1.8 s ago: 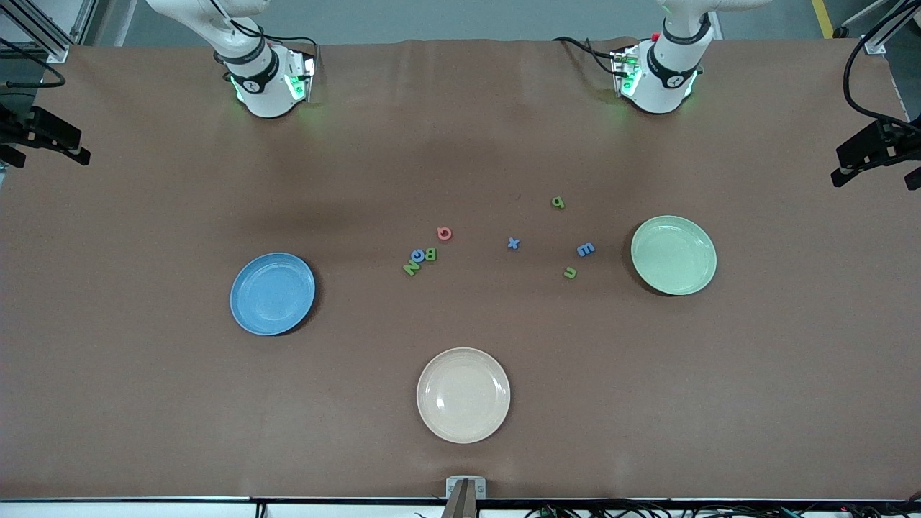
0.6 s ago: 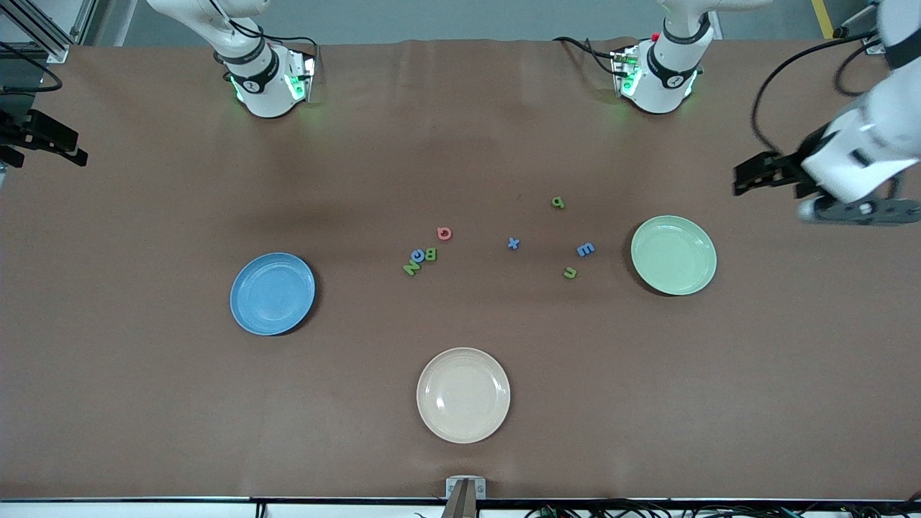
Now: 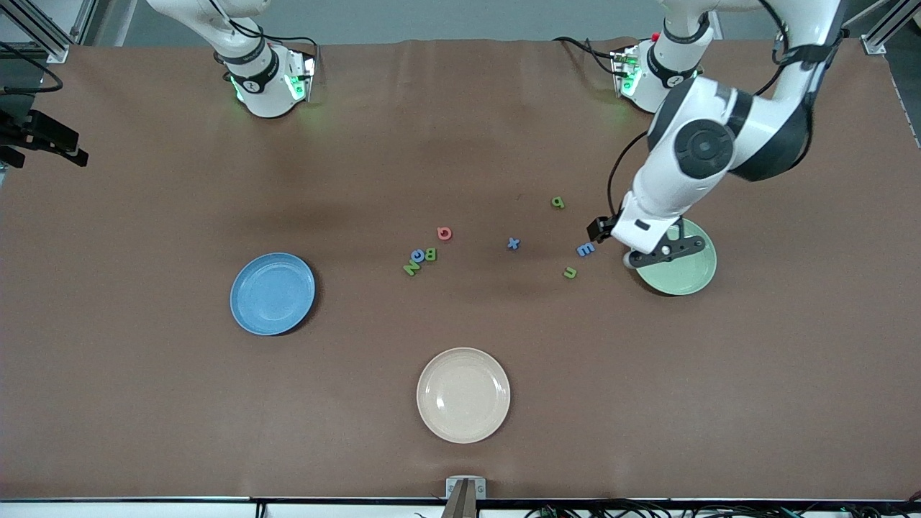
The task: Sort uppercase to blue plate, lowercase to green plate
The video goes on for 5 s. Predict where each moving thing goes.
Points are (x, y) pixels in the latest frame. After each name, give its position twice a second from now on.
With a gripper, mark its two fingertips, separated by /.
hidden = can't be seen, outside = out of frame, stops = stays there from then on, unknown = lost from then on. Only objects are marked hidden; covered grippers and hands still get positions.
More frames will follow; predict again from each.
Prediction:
robot's left gripper: (600, 239)/(643, 228) (573, 259)/(607, 241) (570, 256)/(602, 240) (567, 259)/(597, 243) (570, 260)/(596, 247) (574, 261)/(592, 252) (576, 260)/(589, 253) (593, 263)/(607, 256) (635, 255)/(651, 251) (661, 248)/(678, 245) (670, 247)/(686, 245)
robot's right gripper: (27, 164)/(86, 162) (27, 164)/(86, 162) (27, 164)/(86, 162) (27, 163)/(85, 161) (76, 218)/(128, 216) (136, 217)/(185, 225) (275, 229)/(313, 249) (369, 243)/(399, 265) (386, 248)/(413, 267) (396, 254)/(422, 272) (396, 259)/(422, 277)

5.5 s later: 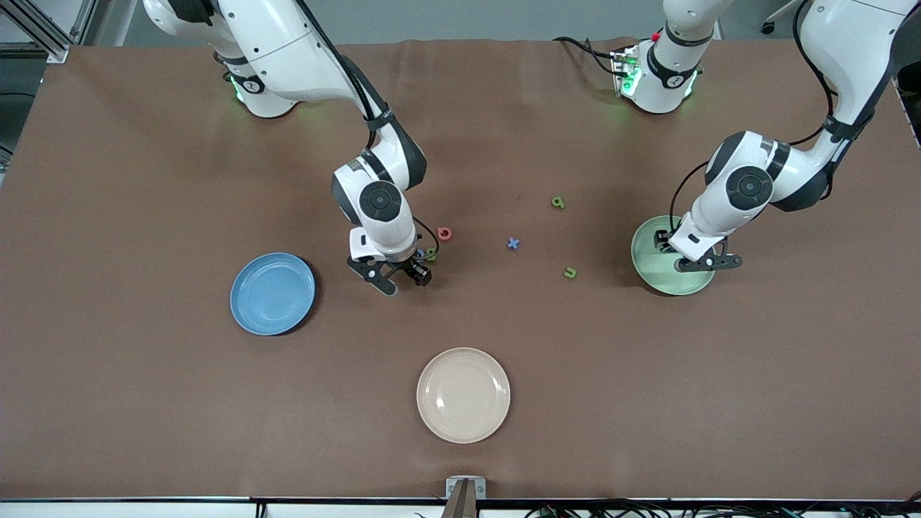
green uppercase letter N: hidden hidden hidden hidden (302, 281) (286, 283) stops
robot's left gripper: (662, 249)/(688, 247) (627, 258)/(666, 255) (567, 267)/(601, 255) (552, 281)/(584, 266) (557, 281)/(583, 269) (562, 279)/(578, 271) (564, 278)/(575, 272) (578, 281)/(588, 275) (632, 265)/(644, 261) (678, 261)/(690, 258) (684, 264)/(697, 262)
robot's right gripper: (396, 264)/(420, 281) (399, 267)/(417, 280) (403, 271)/(414, 278) (382, 278)/(393, 285) (311, 284)/(324, 290) (269, 289)/(282, 294) (256, 284)/(283, 293) (317, 267)/(350, 283) (378, 250)/(409, 270) (396, 244)/(423, 266) (401, 241)/(425, 263)

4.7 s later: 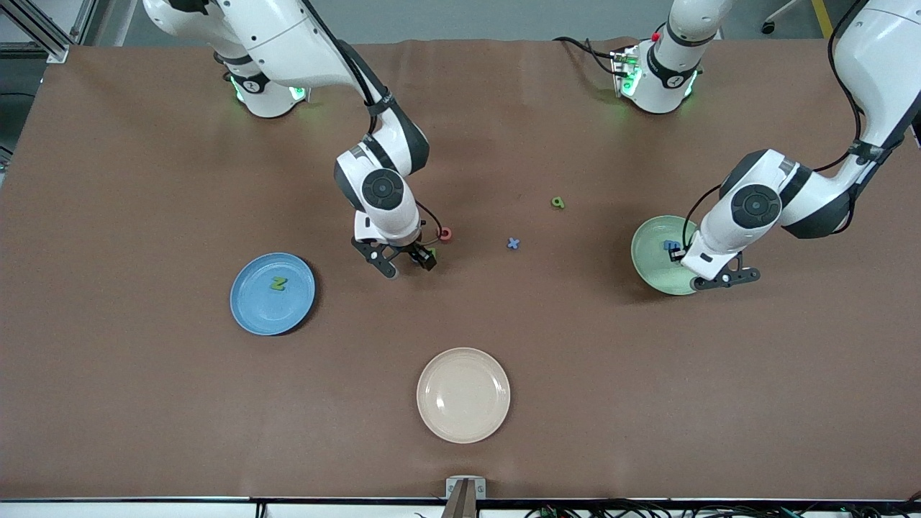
robot's left gripper: (684, 262)/(697, 260) (683, 264)/(695, 262) (670, 265)/(697, 262) (637, 253)/(675, 248) (582, 235)/(618, 224) (545, 220)/(579, 206) (547, 208)/(577, 193) (549, 204)/(574, 192) (546, 204)/(565, 195) stops
robot's right gripper: (400, 241)/(425, 264) (403, 244)/(422, 262) (409, 250)/(418, 259) (387, 261)/(397, 269) (318, 269)/(330, 277) (280, 281)/(292, 287) (275, 277)/(299, 289) (327, 262)/(358, 281) (388, 250)/(419, 266) (416, 242)/(449, 250) (415, 245)/(446, 251)

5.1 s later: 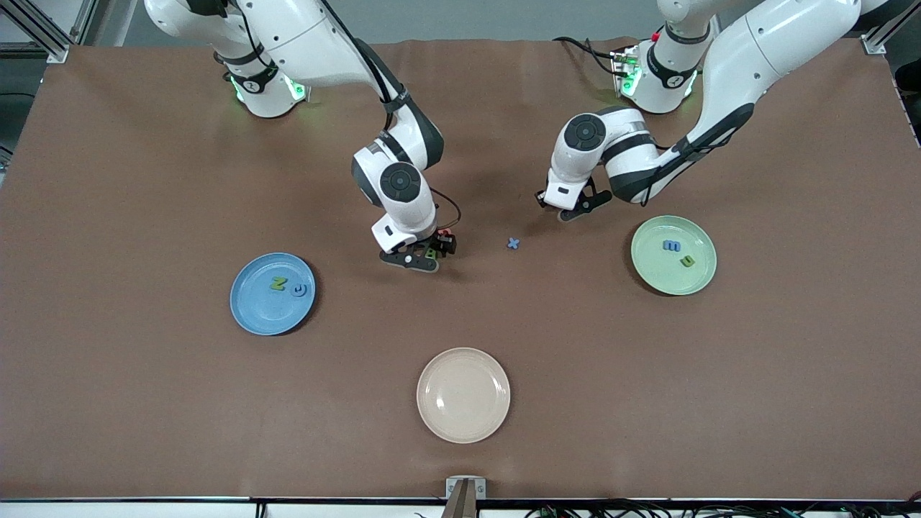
green uppercase letter B: (430, 255) hidden hidden hidden hidden (296, 278) stops
robot's left gripper: (552, 204)/(562, 199) (573, 218)/(584, 213) (628, 237)/(639, 232) (665, 252)/(676, 248) (663, 258)/(675, 255) (652, 262)/(680, 255) (599, 248)/(636, 242) (527, 237)/(563, 227) (502, 247)/(536, 234) (497, 249)/(530, 237) (502, 246)/(525, 238)
robot's right gripper: (413, 247)/(444, 253) (415, 251)/(439, 256) (418, 257)/(429, 259) (356, 273)/(367, 275) (291, 273)/(303, 273) (286, 273)/(298, 274) (269, 272)/(305, 275) (268, 272)/(305, 275) (269, 272)/(306, 275) (269, 272)/(306, 275) (297, 263)/(333, 270)

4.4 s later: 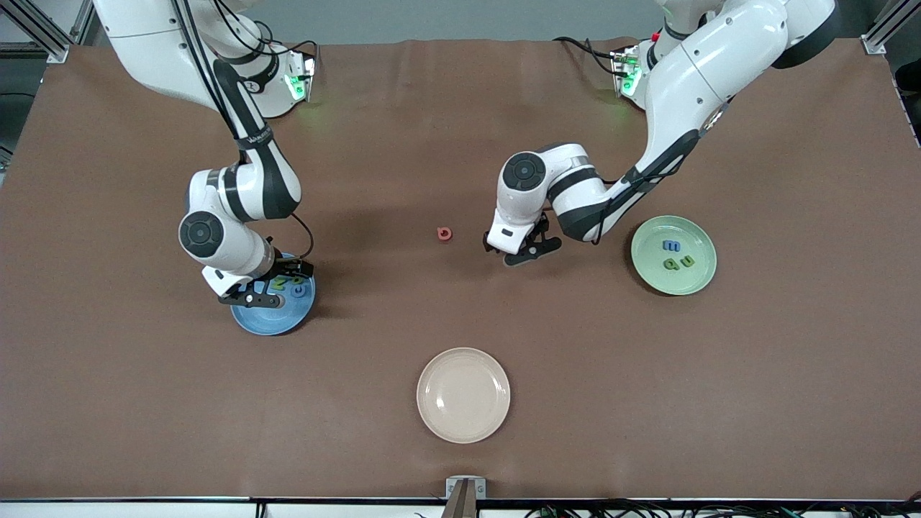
robot's left gripper: (497, 250)/(530, 238) (502, 247)/(526, 238) (503, 245)/(526, 237) (502, 244)/(523, 236) (503, 248)/(522, 241) (504, 249)/(519, 244) (505, 248)/(517, 244) (509, 249)/(520, 244) (537, 240)/(549, 235) (602, 240)/(614, 236) (656, 248)/(669, 245)
robot's right gripper: (269, 272)/(306, 275) (282, 267)/(318, 272) (372, 239)/(408, 250) (416, 236)/(448, 247) (423, 235)/(452, 244) (427, 232)/(455, 240) (433, 229)/(457, 235) (439, 231)/(453, 235) (420, 243)/(435, 247) (338, 260)/(354, 263) (256, 277)/(274, 277)

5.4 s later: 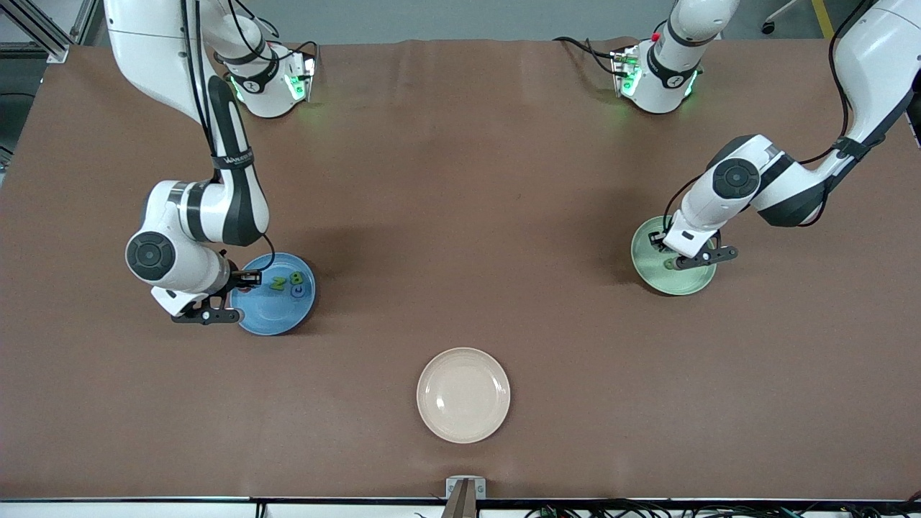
robot's left gripper: (662, 248)/(674, 246) (655, 246)/(668, 243) (647, 245)/(663, 243) (643, 259)/(680, 252) (646, 268)/(683, 263) (638, 260)/(674, 259) (658, 257)/(696, 258) (726, 251)/(772, 250) (779, 220)/(833, 218) (803, 189)/(863, 189) (784, 191)/(843, 192)
robot's right gripper: (236, 284)/(253, 284) (234, 284)/(261, 284) (227, 279)/(268, 278) (153, 258)/(201, 260) (105, 258)/(158, 259) (109, 260)/(163, 260) (115, 254)/(167, 252) (92, 220)/(146, 217) (89, 197)/(143, 194) (73, 190)/(128, 186) (62, 176)/(119, 172)

